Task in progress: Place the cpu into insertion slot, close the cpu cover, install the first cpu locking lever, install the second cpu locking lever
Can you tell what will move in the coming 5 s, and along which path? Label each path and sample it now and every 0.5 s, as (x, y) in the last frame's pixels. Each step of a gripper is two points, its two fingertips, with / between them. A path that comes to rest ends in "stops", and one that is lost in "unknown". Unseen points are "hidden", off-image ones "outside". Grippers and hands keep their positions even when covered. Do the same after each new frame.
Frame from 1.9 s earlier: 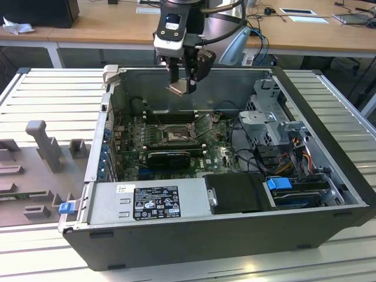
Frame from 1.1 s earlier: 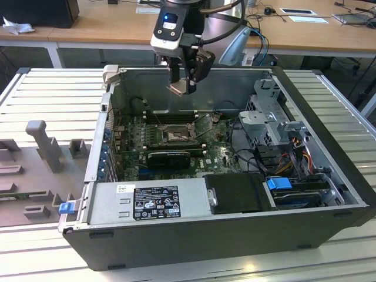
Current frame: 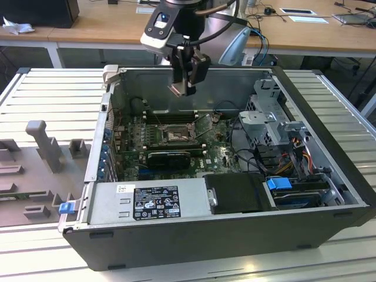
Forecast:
gripper: (189, 95)/(179, 84) (189, 96)/(180, 85) (189, 96)/(181, 85) (188, 97)/(182, 85) (188, 97)/(183, 85) (187, 97)/(183, 86) (187, 98)/(184, 86) stops

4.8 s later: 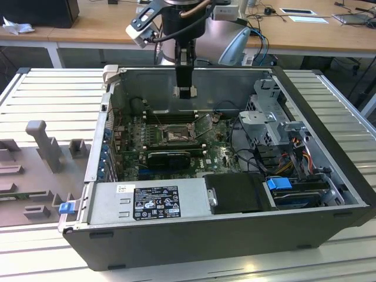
square silver CPU: (185, 92) (185, 94) (184, 96) (184, 98) (184, 99) (184, 101) (184, 102) (184, 102) stops
gripper: (185, 99)/(186, 87) (185, 100)/(186, 88) (185, 103)/(185, 91) (185, 105)/(185, 93) (185, 106)/(184, 94) (185, 108)/(184, 96) (185, 109)/(184, 97) stops

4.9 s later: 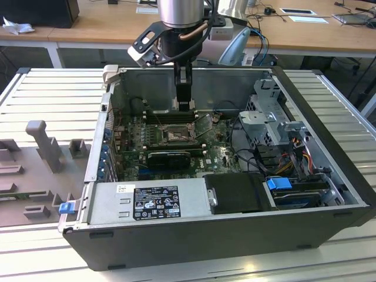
square silver CPU: (184, 105) (184, 105) (184, 106) (183, 108) (183, 110) (182, 113) (181, 116) (180, 119) (180, 122) (179, 125) (179, 128)
gripper: (184, 111)/(184, 99) (184, 112)/(184, 100) (184, 113)/(184, 100) (184, 113)/(184, 101) (184, 116)/(184, 104) (183, 118)/(183, 106) (181, 123)/(181, 111) (181, 126)/(180, 114) (180, 128)/(179, 116) (180, 132)/(178, 121) (179, 135)/(178, 123)

